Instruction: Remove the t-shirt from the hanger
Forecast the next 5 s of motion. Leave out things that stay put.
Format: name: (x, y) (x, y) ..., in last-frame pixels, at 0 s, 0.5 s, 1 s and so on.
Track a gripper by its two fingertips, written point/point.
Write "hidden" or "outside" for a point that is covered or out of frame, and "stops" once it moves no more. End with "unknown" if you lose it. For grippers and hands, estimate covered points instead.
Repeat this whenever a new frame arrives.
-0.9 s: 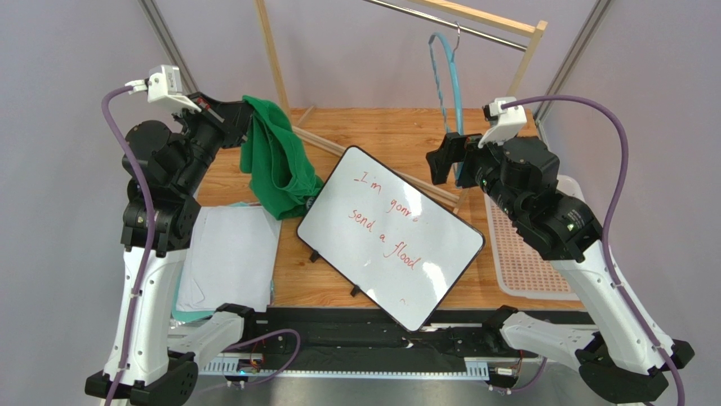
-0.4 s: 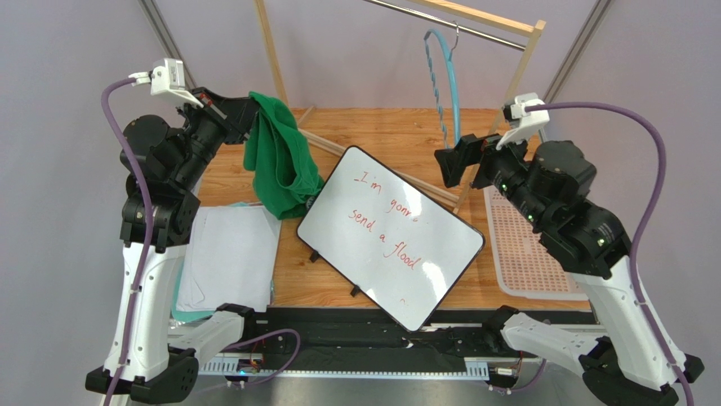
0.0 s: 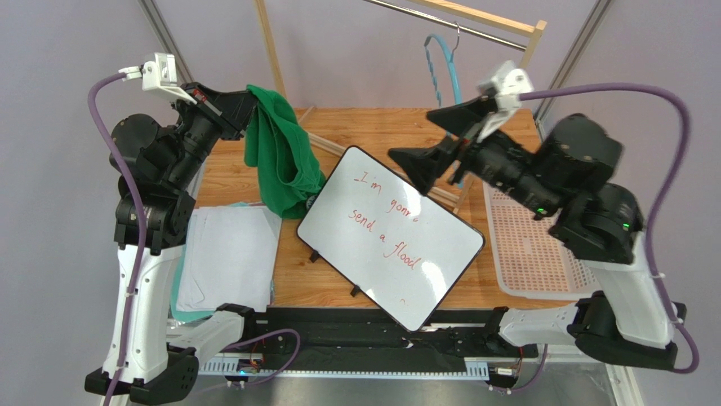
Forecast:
green t-shirt: (282, 156) (274, 157) (266, 178) (262, 185) (355, 183) (447, 220) (493, 218) (500, 223) (514, 201) (531, 184) (527, 203)
robot's left gripper: (257, 90)/(257, 90) (246, 78)/(246, 78) (249, 84)/(249, 84) (208, 140)/(208, 140) (261, 178)/(271, 176) (282, 188)/(290, 187) (290, 192)/(297, 193) (291, 199)/(298, 201) (292, 201)/(298, 202) (292, 206)/(299, 208) (294, 208)/(301, 210)
robot's right gripper: (386, 148)/(421, 114) (286, 203)/(308, 171) (265, 177)/(280, 161) (277, 156)/(277, 156) (363, 133)/(363, 133) (460, 169)/(460, 169) (529, 168)/(529, 168) (550, 168)/(551, 168) (562, 154)/(563, 154) (580, 133)/(580, 133) (575, 162)/(575, 162)

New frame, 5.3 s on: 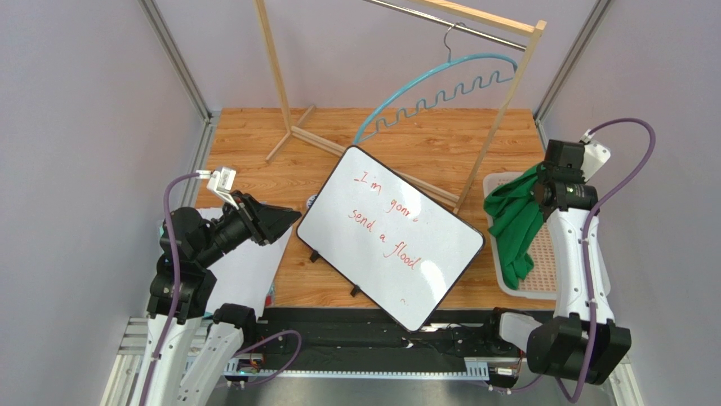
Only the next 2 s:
green t-shirt: (518, 222) (515, 231) (519, 239) (522, 242) (527, 244)
robot's left gripper: (293, 209)/(300, 211) (292, 213)/(299, 215) (292, 214)/(299, 216) (294, 216)/(301, 217) (313, 221)/(319, 223)
robot's right gripper: (551, 194)/(551, 194) (534, 221)/(534, 221) (538, 238)/(544, 244) (514, 208)/(543, 233) (467, 203)/(498, 217)

